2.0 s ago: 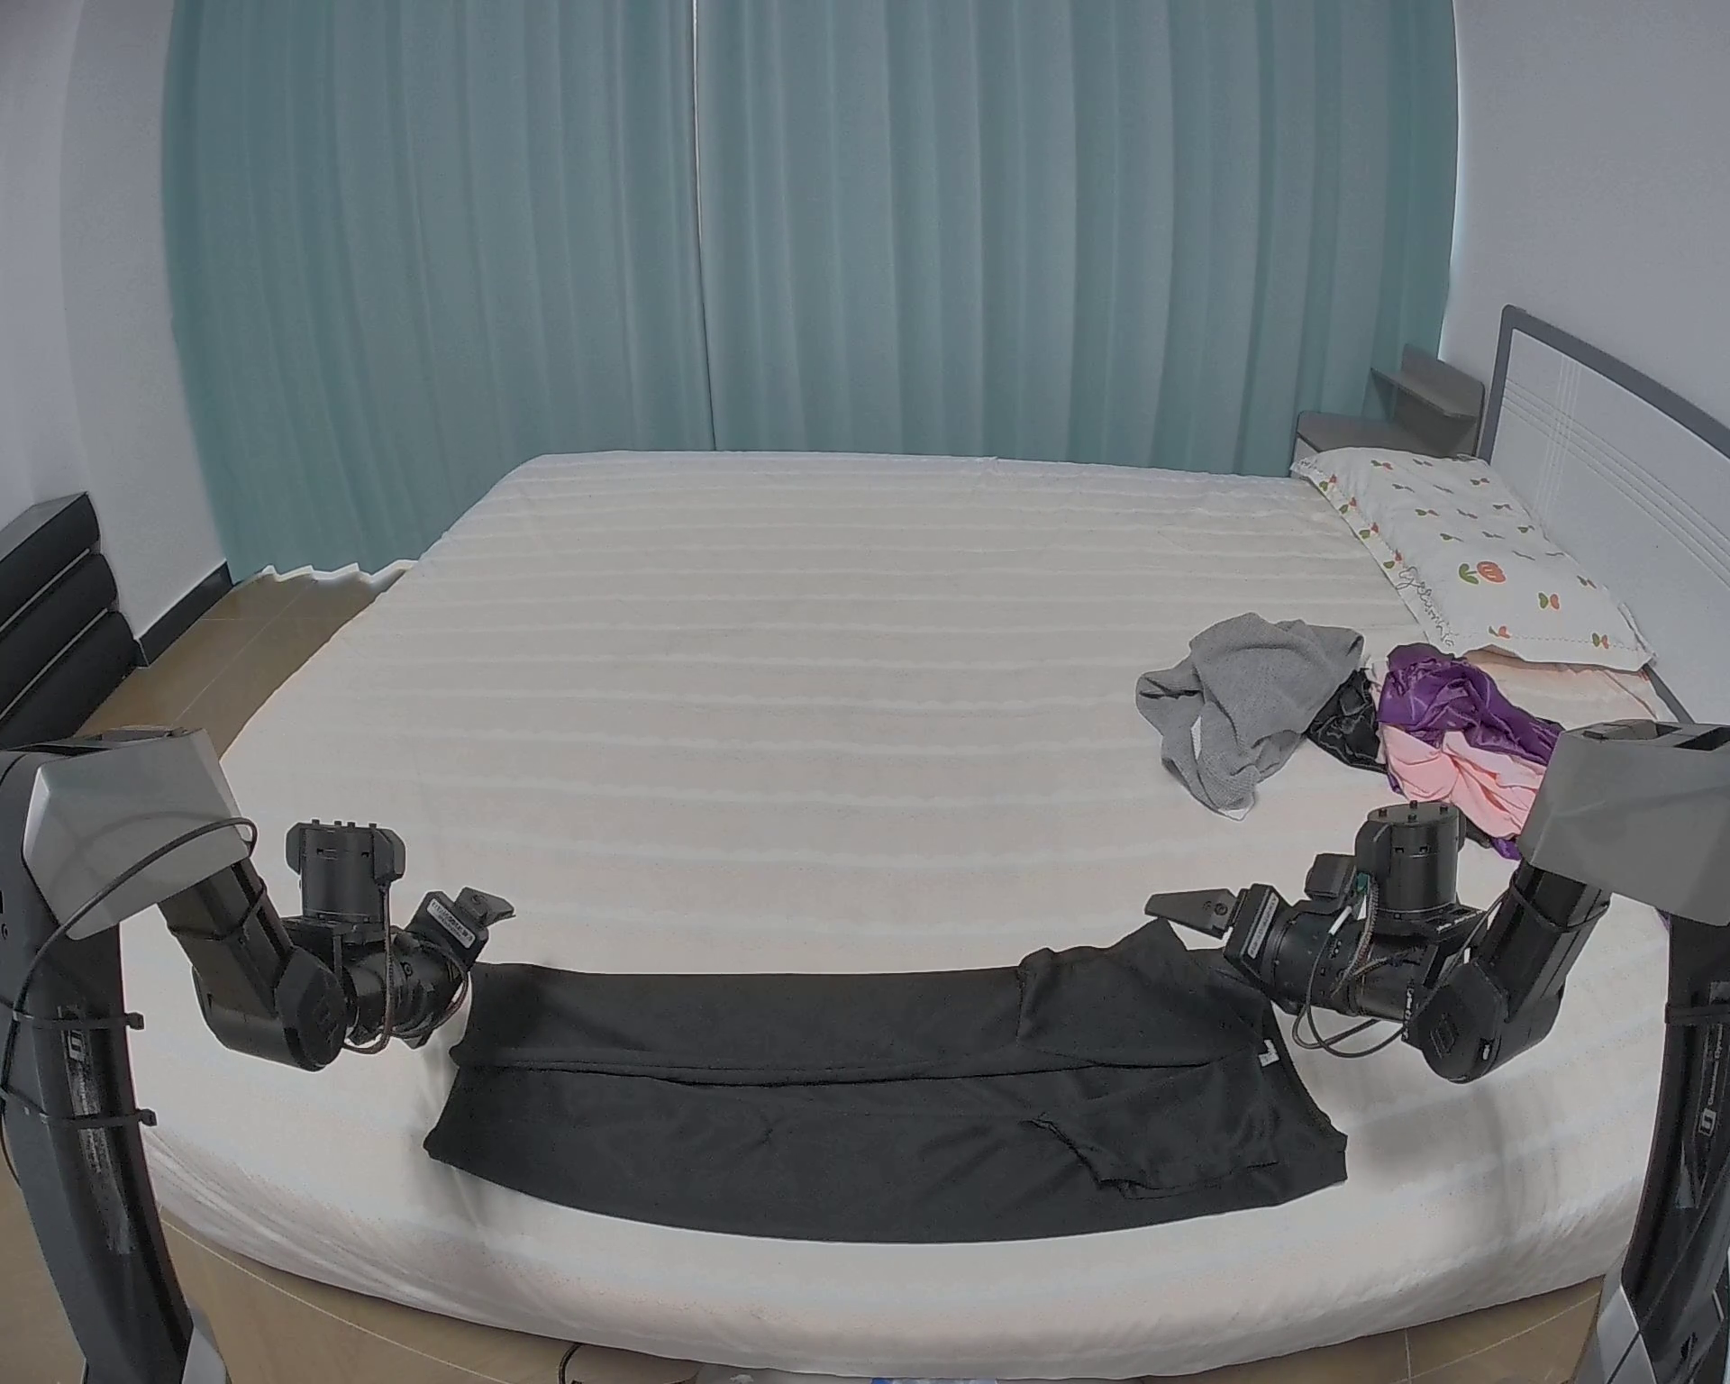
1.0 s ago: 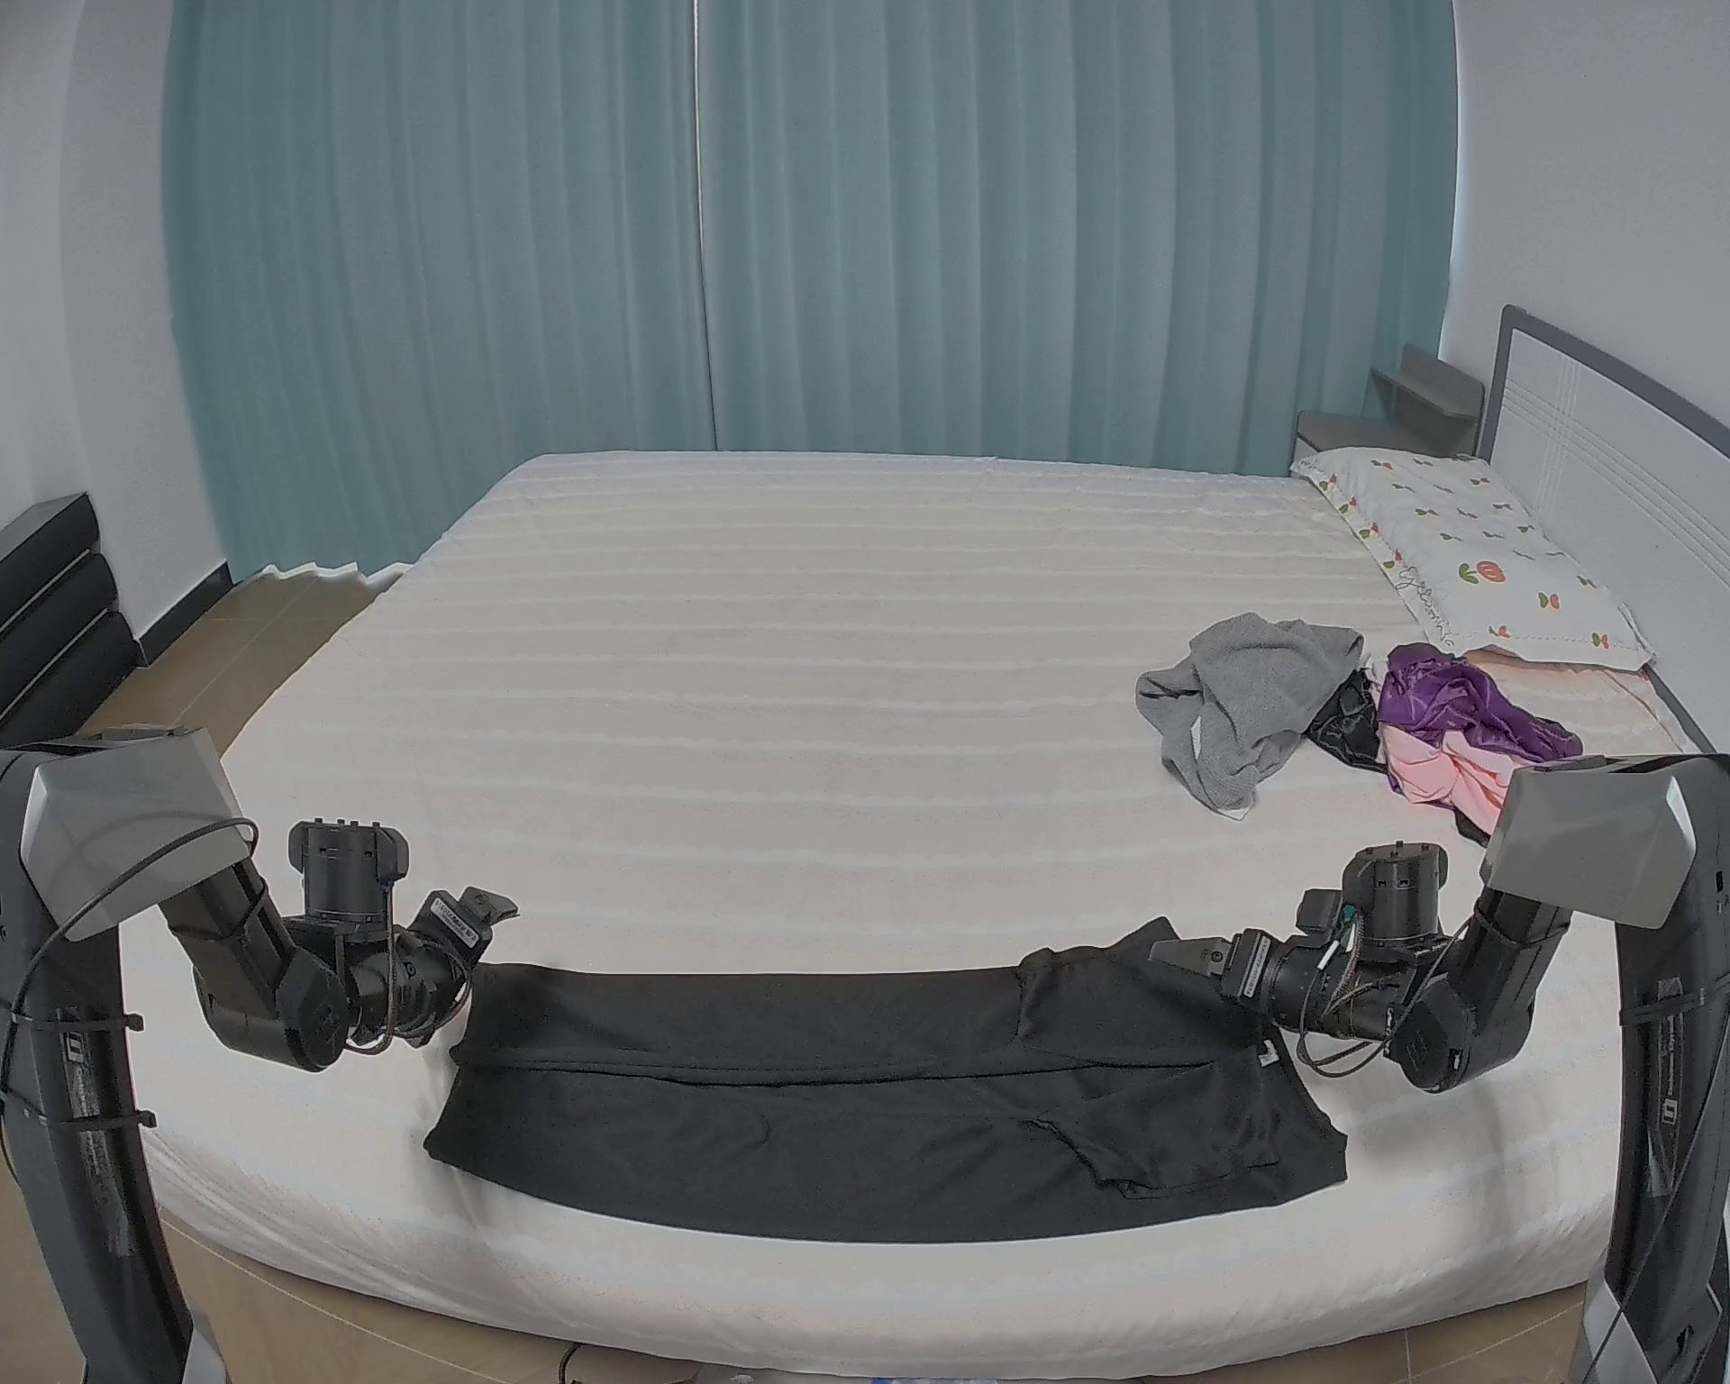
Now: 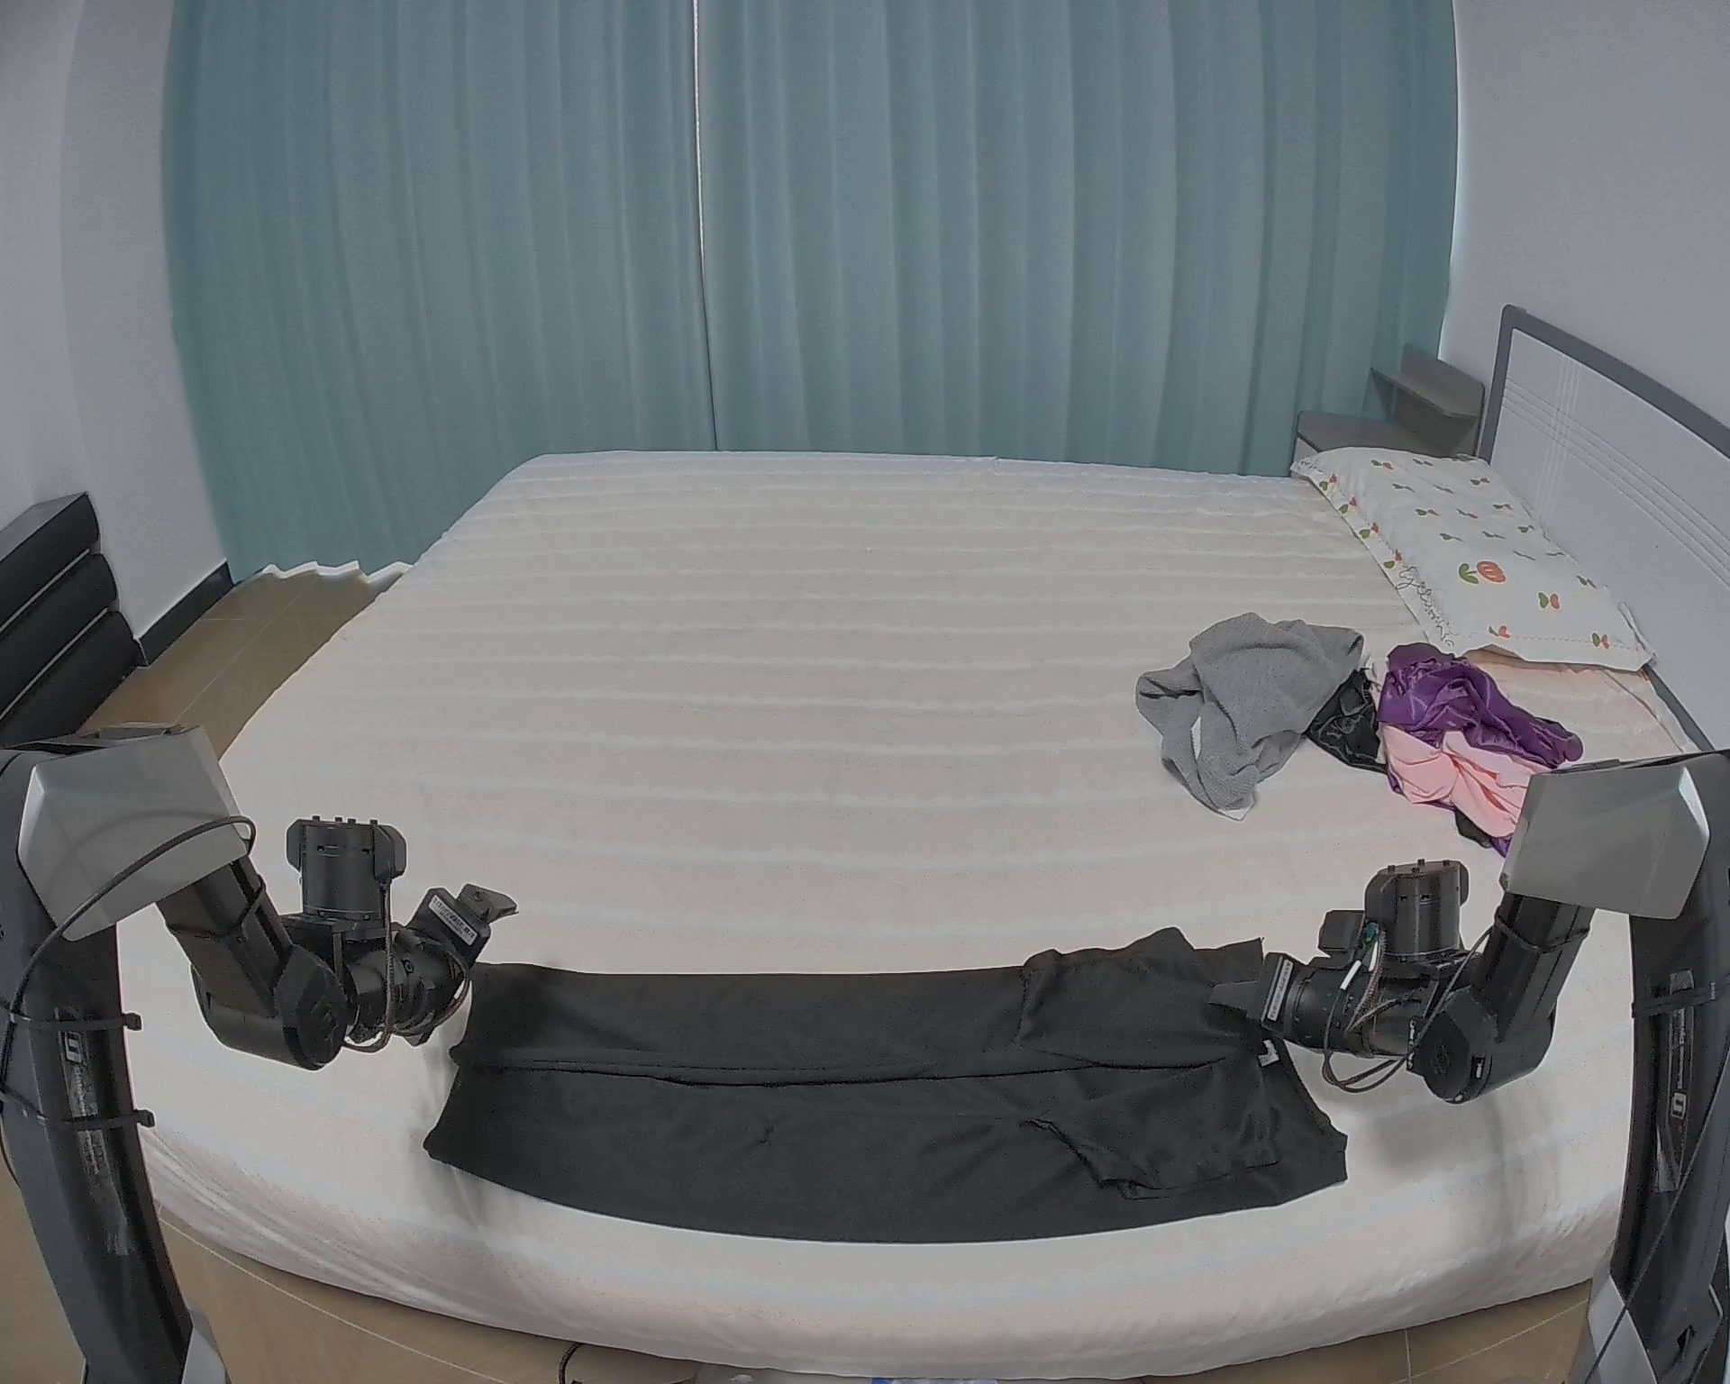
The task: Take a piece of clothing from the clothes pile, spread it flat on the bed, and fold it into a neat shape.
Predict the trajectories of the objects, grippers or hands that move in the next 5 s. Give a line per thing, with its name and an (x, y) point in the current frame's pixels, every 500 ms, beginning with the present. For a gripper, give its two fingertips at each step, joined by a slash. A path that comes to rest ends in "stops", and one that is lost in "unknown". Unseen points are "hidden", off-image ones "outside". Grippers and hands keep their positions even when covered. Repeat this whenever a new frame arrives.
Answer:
black shirt: (905, 1092) (905, 1092) (905, 1092) (905, 1092) (905, 1092) (905, 1092) (905, 1092) (903, 1089) (887, 1041) (894, 1074) (898, 1089)
robot's left gripper: (452, 999)/(508, 909) (452, 1004)/(508, 915) (445, 1034)/(509, 951) (446, 1051)/(514, 969) (472, 1023)/(481, 1015) (466, 997)/(470, 993) (470, 991)/(474, 987) (469, 964)/(473, 959) (454, 864)/(457, 858) (446, 918)/(449, 913) (455, 1021)/(463, 1014)
robot's right gripper: (1215, 995)/(1219, 997) (1225, 1002)/(1229, 1003) (1221, 1002)/(1250, 1016) (1215, 966)/(1282, 1017) (1216, 982)/(1288, 1041) (1194, 991)/(1272, 1049) (1199, 1007)/(1248, 1041) (1237, 976)/(1242, 980) (1238, 850)/(1242, 855) (1244, 936)/(1249, 940) (1240, 1030)/(1246, 1033)

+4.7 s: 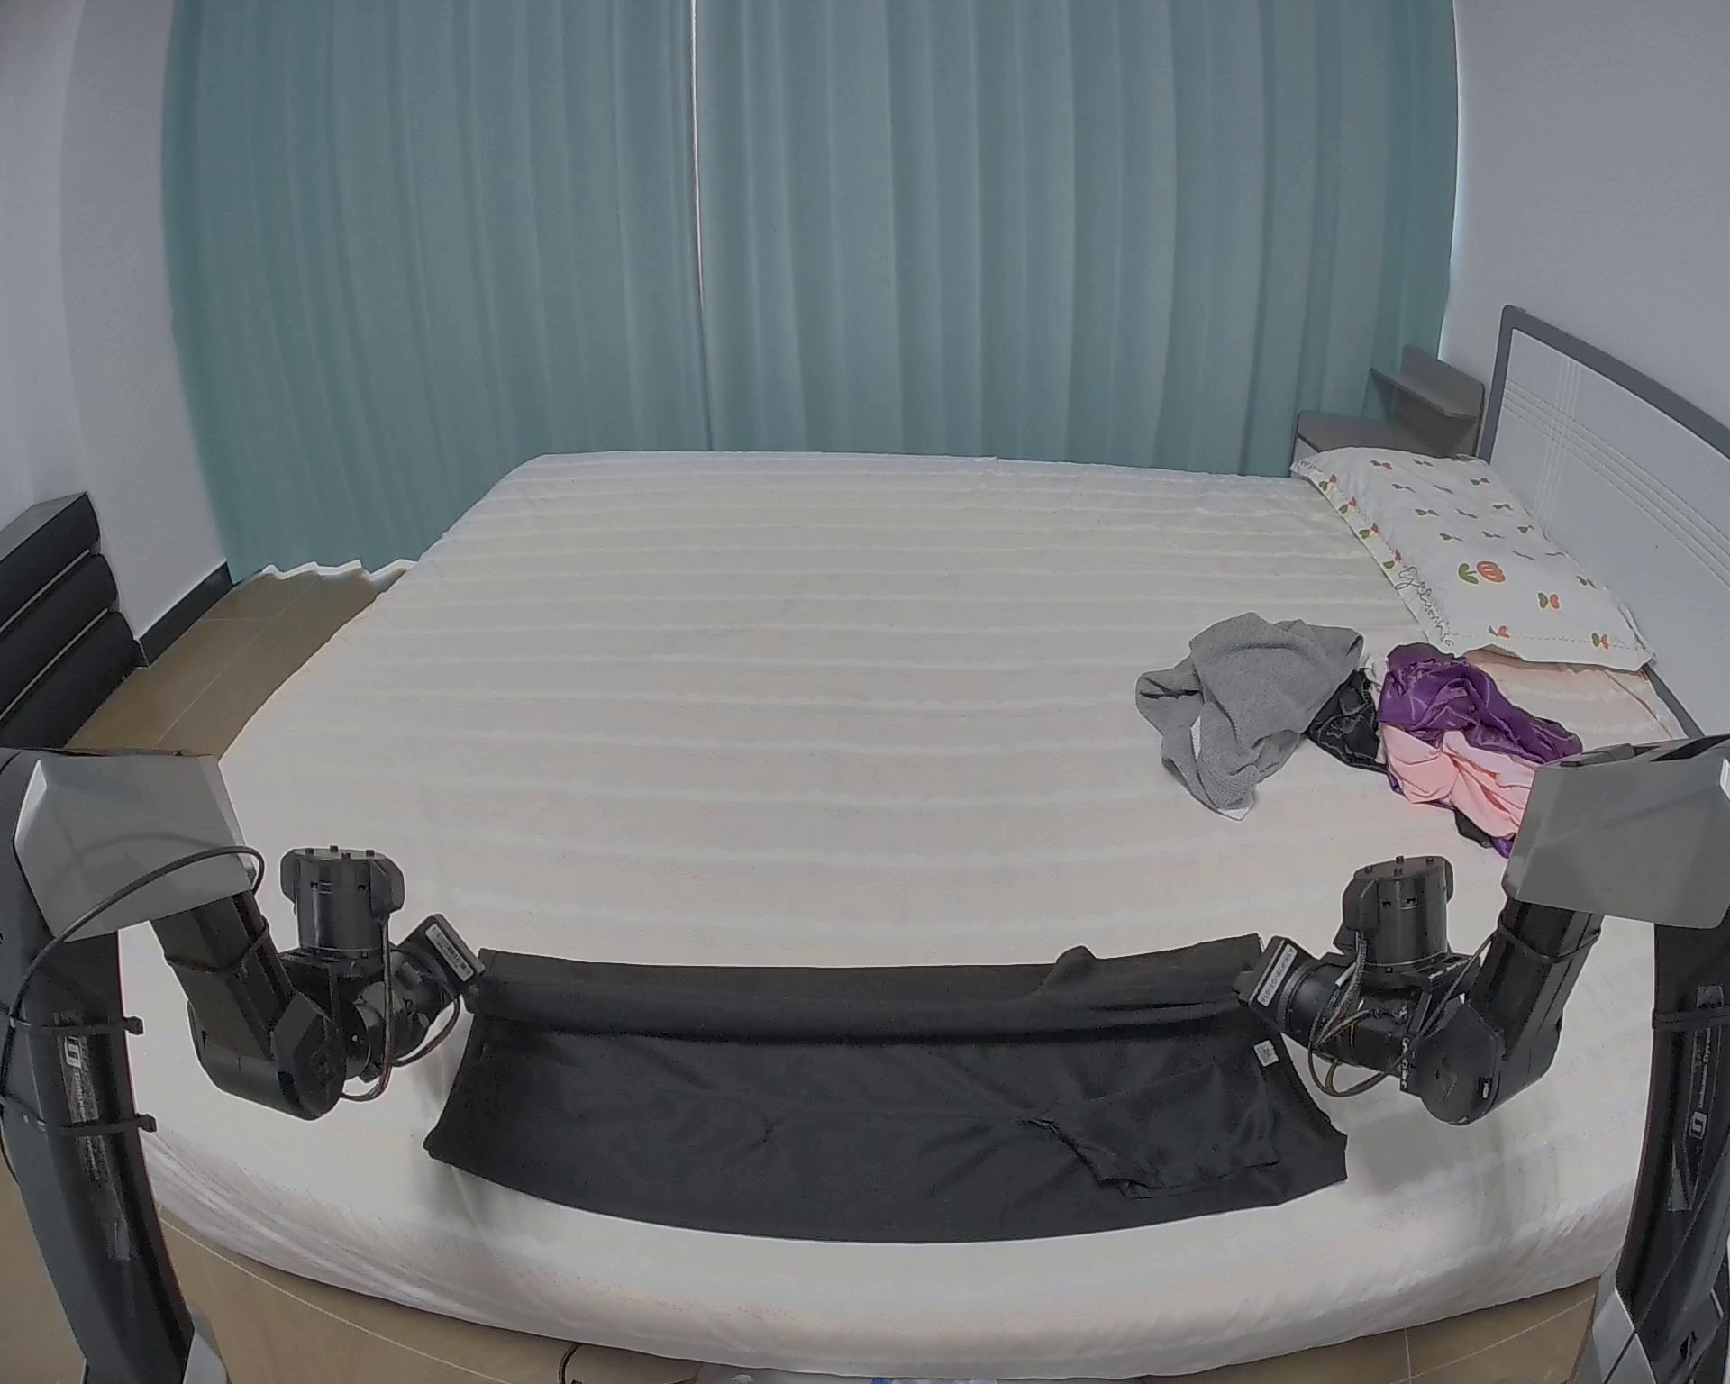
robot's left gripper: (448, 968)/(452, 964) (432, 1048)/(491, 1001) (439, 981)/(509, 903) (477, 969)/(503, 946) (480, 963)/(484, 958) (480, 962)/(483, 957) (473, 968)/(490, 950) (437, 985)/(494, 899) stops
robot's right gripper: (1246, 982)/(1251, 986) (1227, 1034)/(1257, 1049) (1238, 946)/(1311, 999) (1232, 926)/(1297, 984) (1219, 928)/(1278, 981) (1250, 950)/(1255, 954) (1244, 939)/(1273, 967) (1199, 893)/(1259, 954) (1172, 952)/(1234, 997) (1203, 945)/(1206, 947) (1192, 956)/(1221, 976)

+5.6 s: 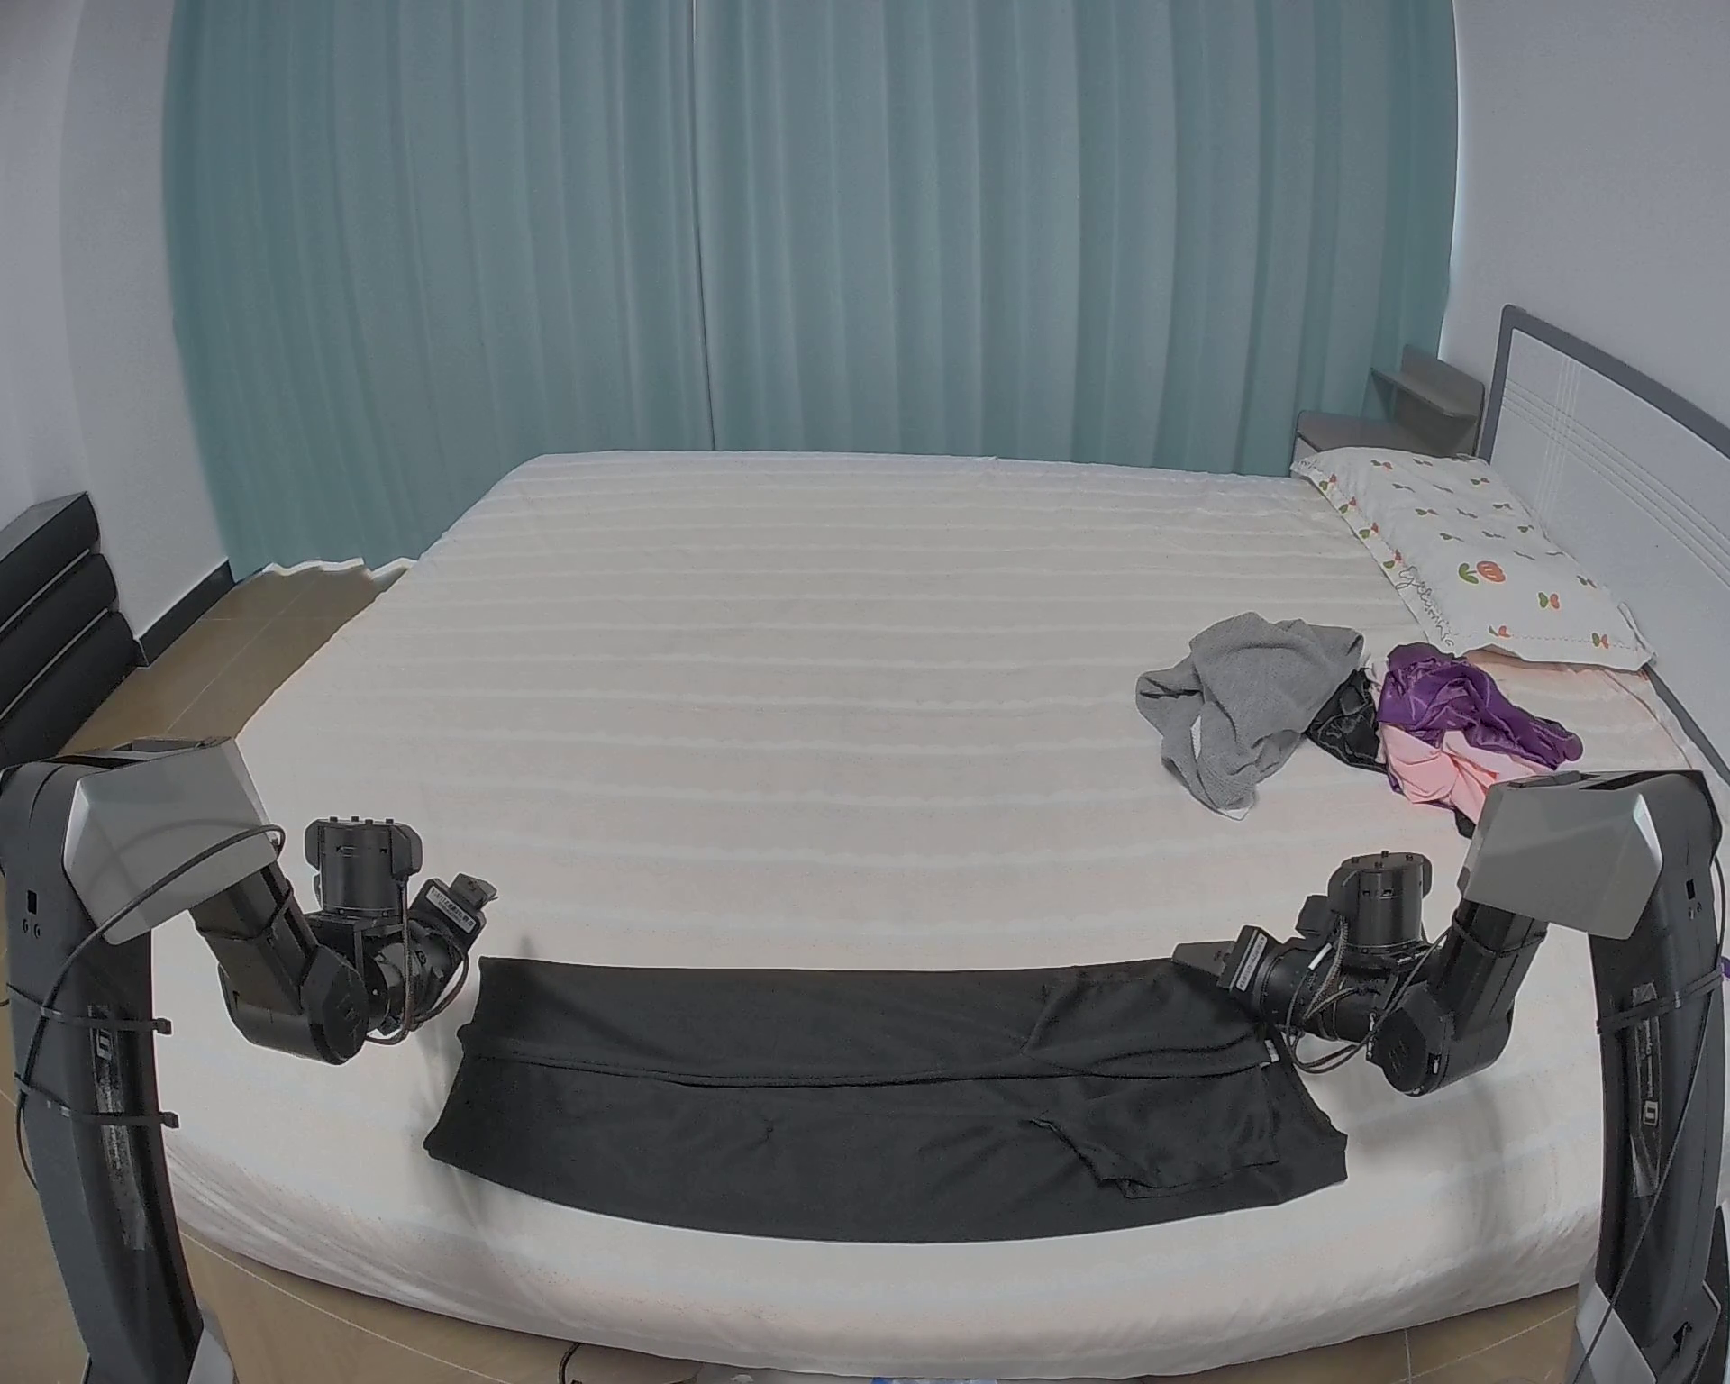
black shirt: (900, 1092) (900, 1092) (900, 1092) (900, 1092) (898, 1057) (898, 1043) (895, 1019) stops
robot's left gripper: (432, 983)/(488, 896) (432, 983)/(488, 896) (430, 986)/(487, 900) (436, 998)/(493, 907) (435, 1028)/(497, 939) (427, 1046)/(488, 954) (429, 1096)/(500, 1013) (454, 1061)/(486, 1028) (453, 1067)/(457, 1063) (420, 1084)/(484, 1014) (422, 959)/(488, 872)
robot's right gripper: (1177, 953)/(1221, 982) (1199, 941)/(1203, 944) (1178, 935)/(1230, 970) (1223, 954)/(1280, 1024) (1246, 960)/(1288, 1045) (1251, 952)/(1291, 1036) (1265, 969)/(1304, 1053) (1263, 972)/(1303, 1056) (1262, 973)/(1302, 1057) (1279, 962)/(1315, 1048) (1319, 935)/(1349, 1023)

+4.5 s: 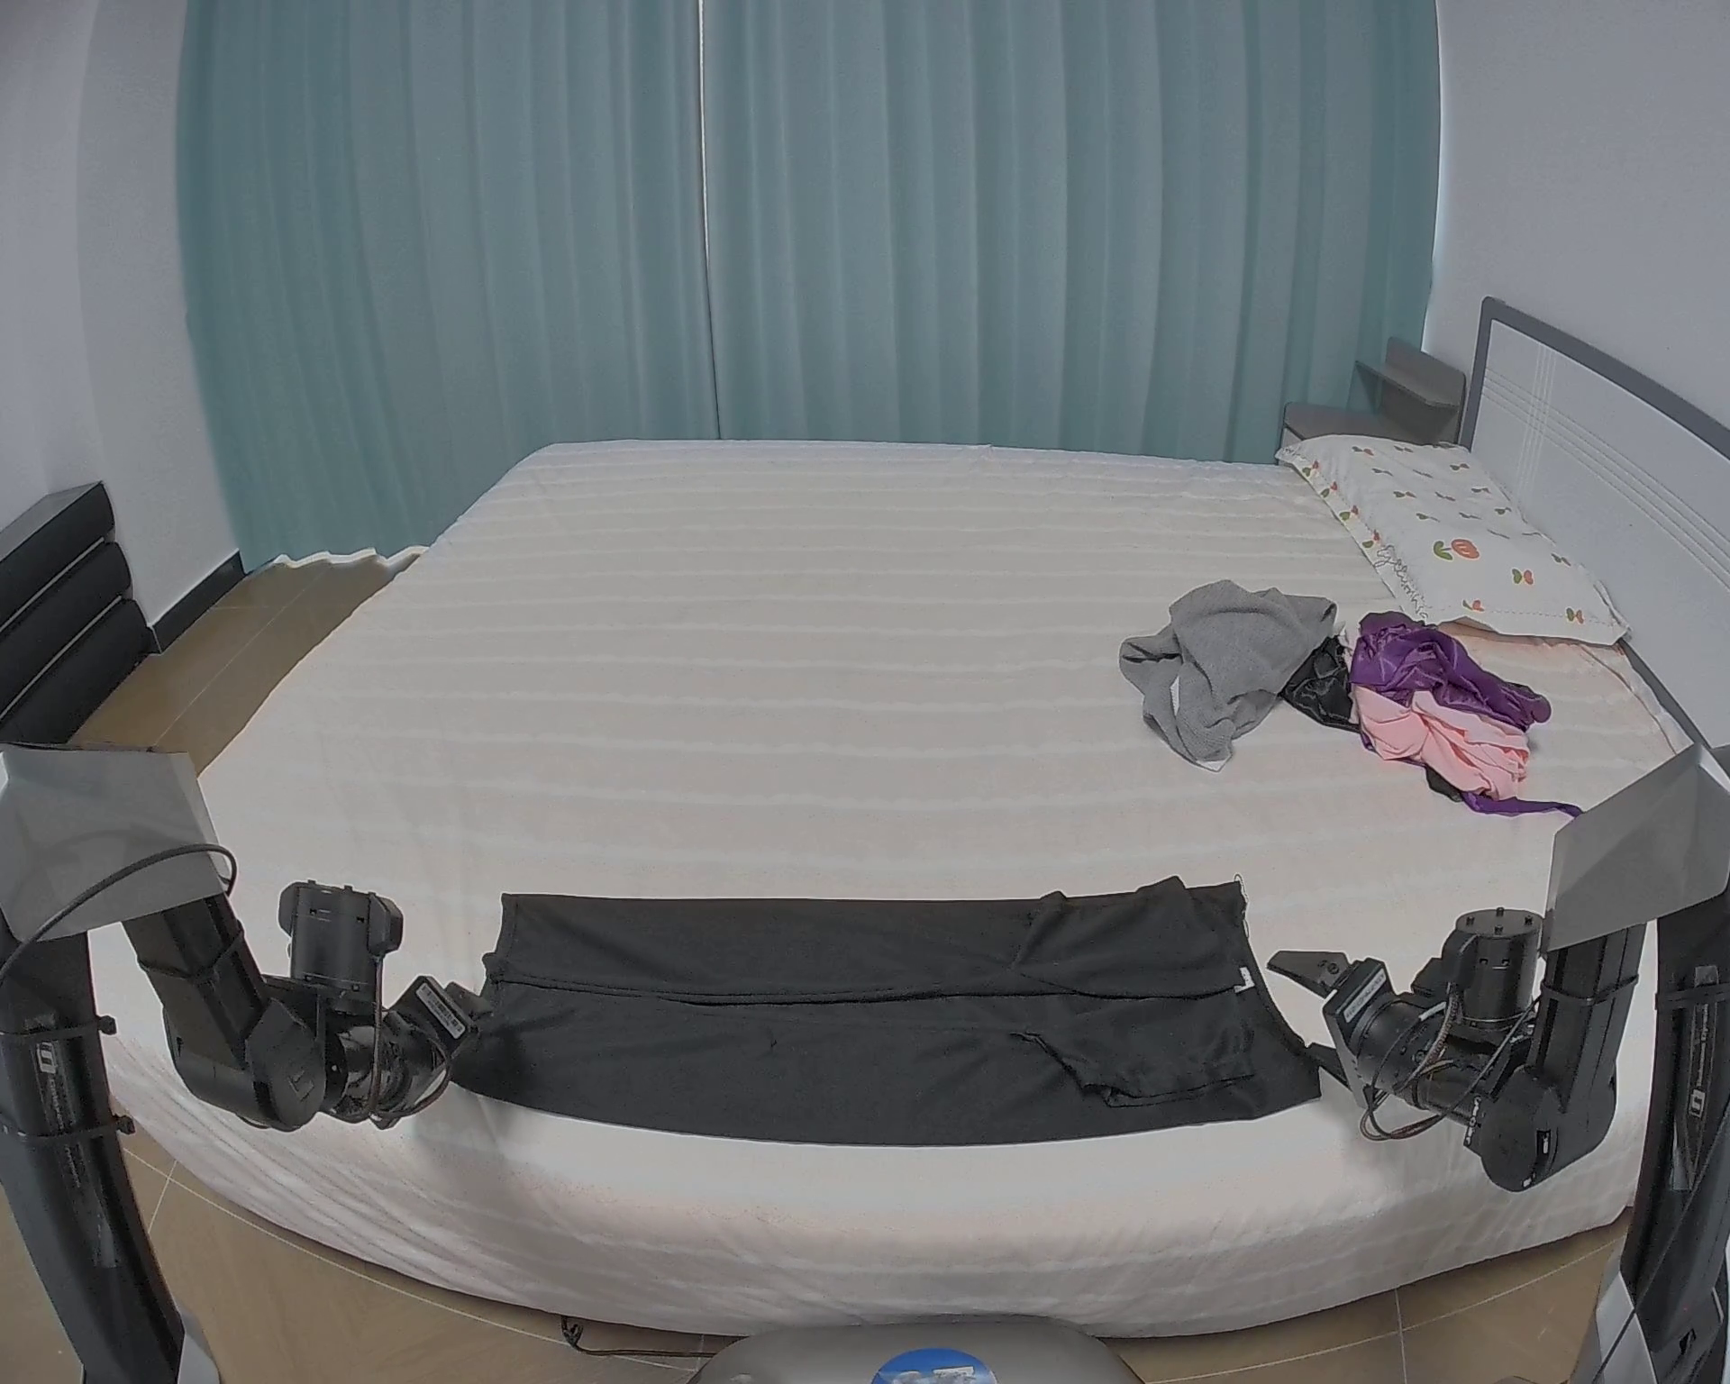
black shirt: (895, 1014) (895, 1014) (895, 1014) (895, 1013) (895, 1012) (893, 1010) (891, 995) (880, 977) (844, 981) (788, 985) (726, 989)
robot's left gripper: (420, 1084)/(484, 1014) (422, 959)/(488, 872) (475, 943)/(553, 882) (482, 974)/(566, 927) (525, 971)/(539, 963) (512, 959)/(519, 955) (516, 947)/(523, 943) (535, 928)/(541, 923) (548, 897)/(555, 891) (598, 886)/(605, 880) (686, 864)/(695, 859)
robot's right gripper: (1279, 962)/(1315, 1048) (1319, 935)/(1349, 1023) (1307, 953)/(1342, 1037) stops

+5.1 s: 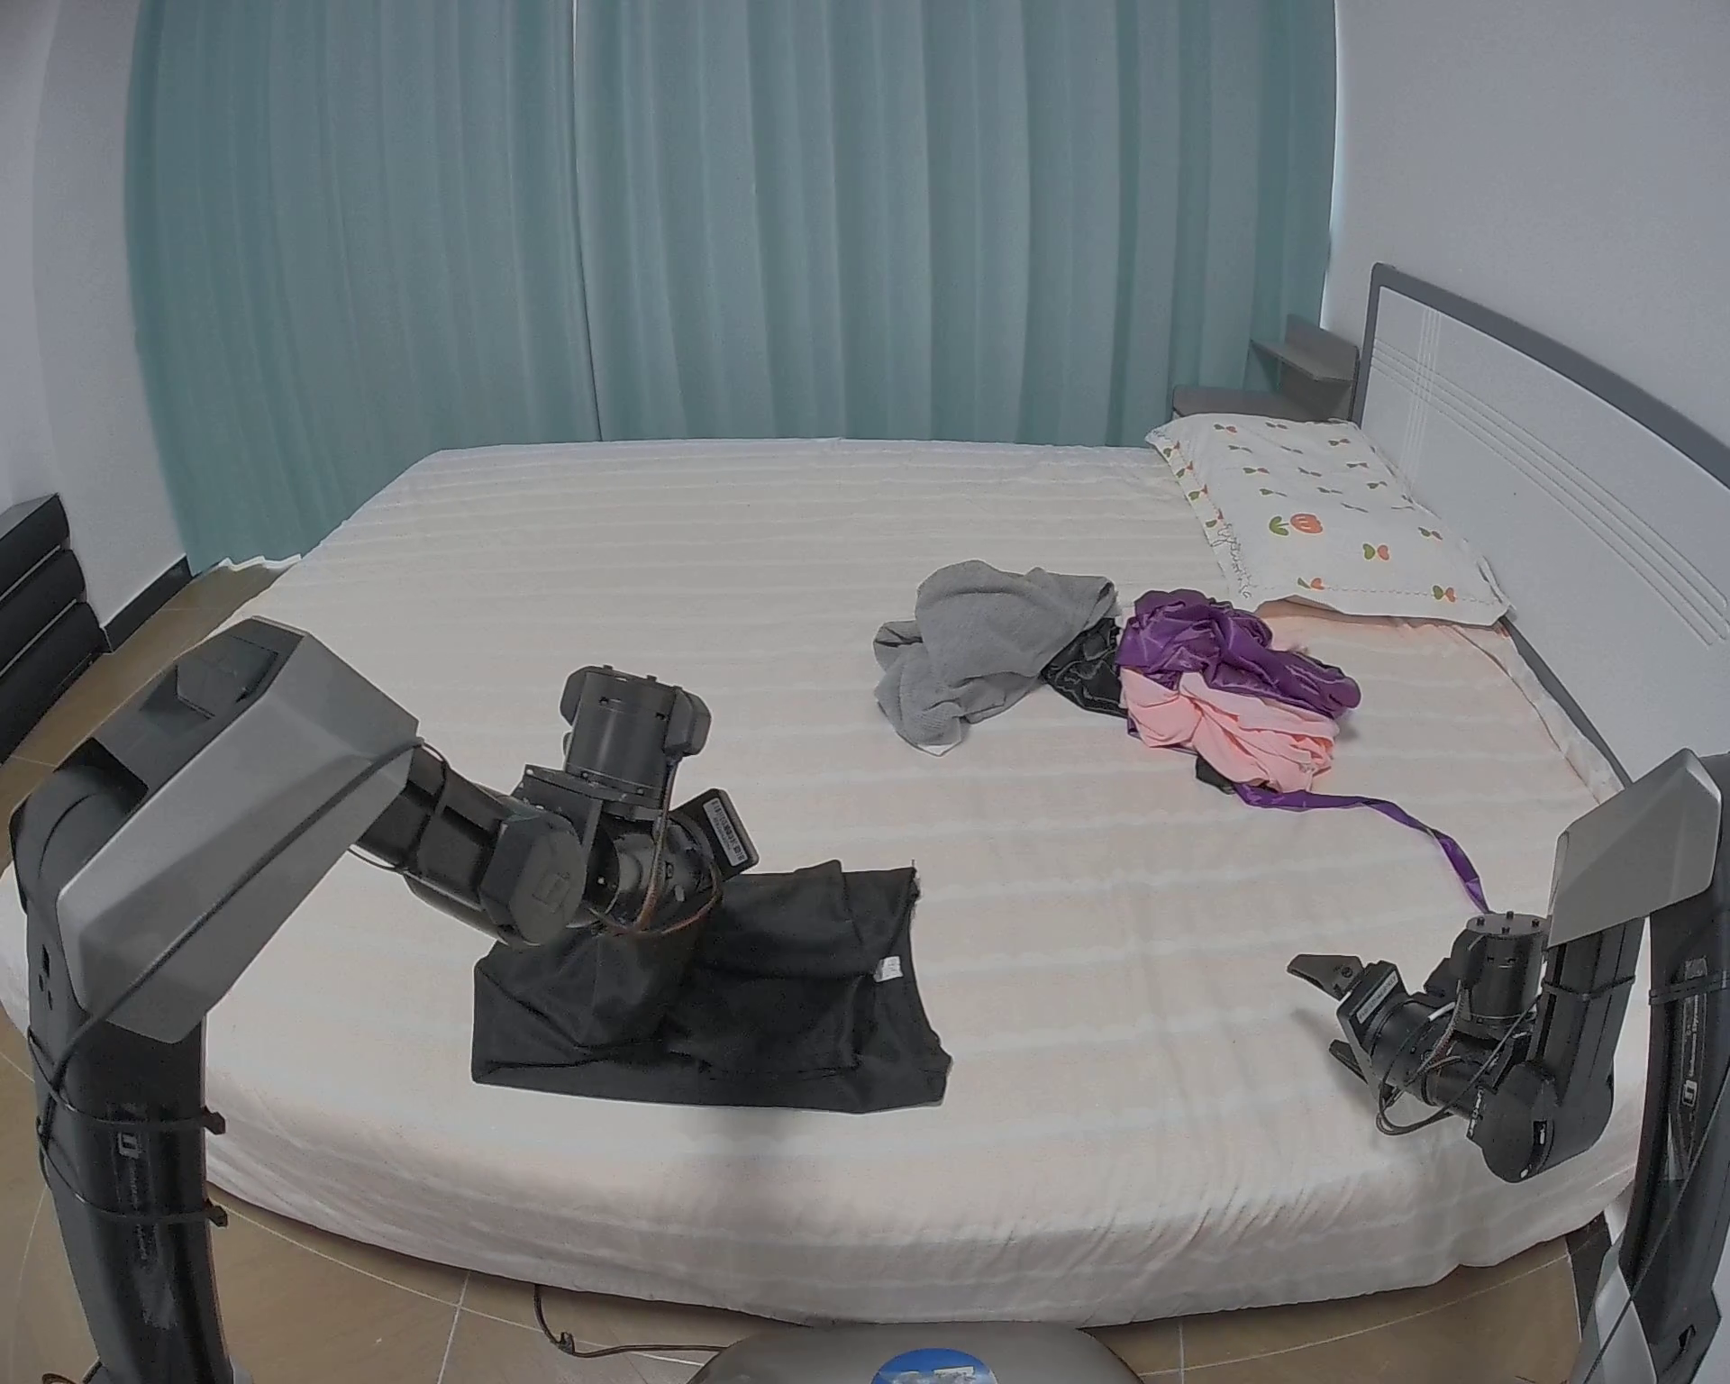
black shirt: (714, 989) (676, 997) (678, 1004) (679, 1006) (700, 1004) (777, 1005) (851, 1009) (906, 1014) (960, 1019) (971, 1029) (977, 1034)
robot's left gripper: (702, 865)/(711, 860) (753, 870)/(763, 865) (728, 907)/(831, 831) (650, 956)/(731, 856) (562, 1012)/(616, 900) (521, 1024)/(568, 908) stops
robot's right gripper: (1297, 966)/(1336, 1045) (1291, 974)/(1333, 1051) (1291, 975)/(1333, 1052) (1291, 980)/(1334, 1055) (1294, 987)/(1339, 1063) (1291, 990)/(1337, 1067) (1231, 999)/(1288, 1068) (1106, 1024)/(1196, 1059) (1015, 982)/(1126, 1005) (1058, 1011)/(1176, 1018) (1115, 1049)/(1235, 1041)

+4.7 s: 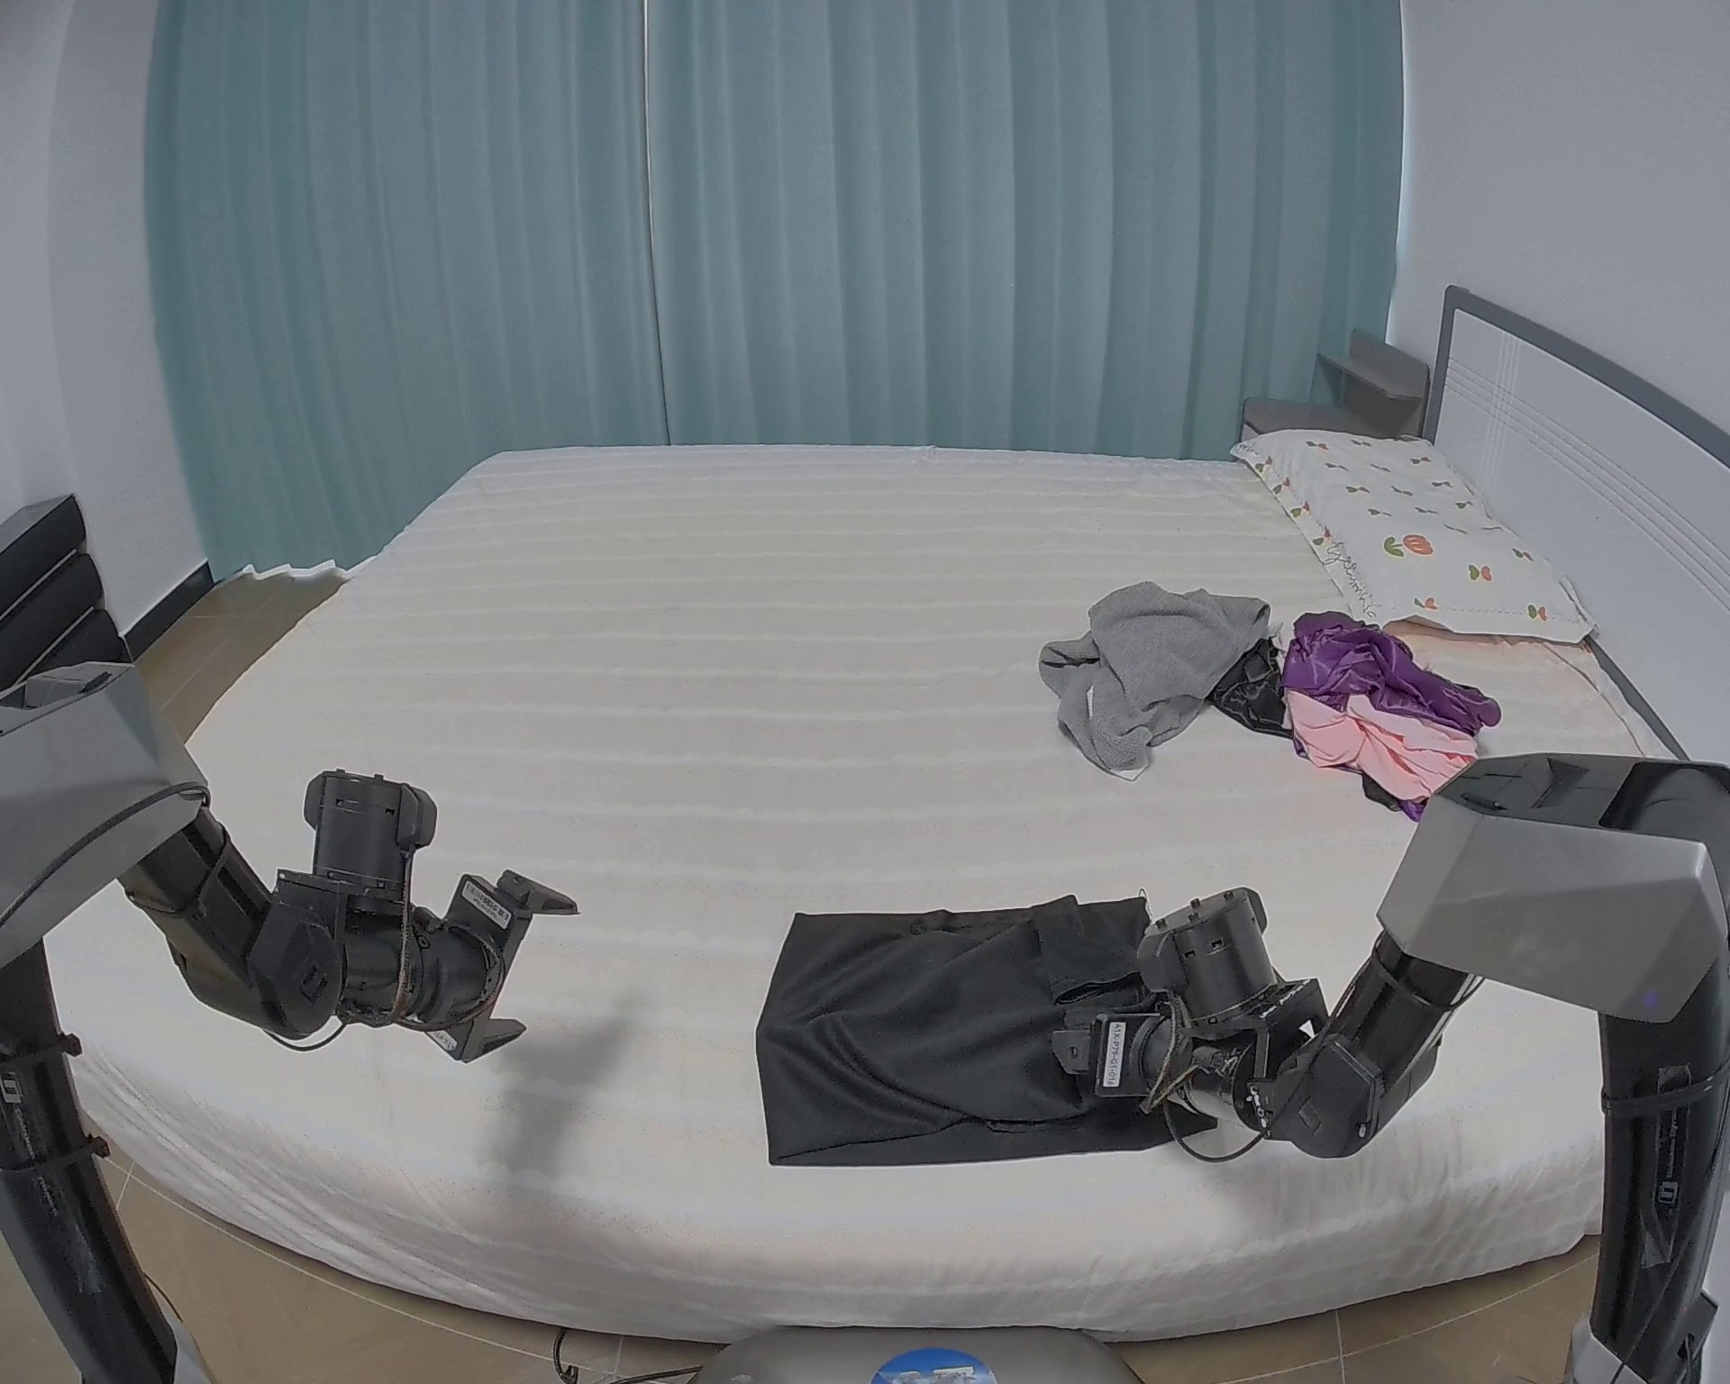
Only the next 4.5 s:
robot's right gripper: (1066, 1037)/(1184, 1037) (1161, 1066)/(1279, 1053) (1160, 1055)/(1275, 1051) (1160, 1051)/(1230, 1057) (1223, 1064)/(1229, 1064) (1195, 1047)/(1274, 1050) (1058, 961)/(1157, 1000) (977, 989)/(1079, 1022) (1044, 861)/(1136, 906) (1074, 866)/(1163, 908)

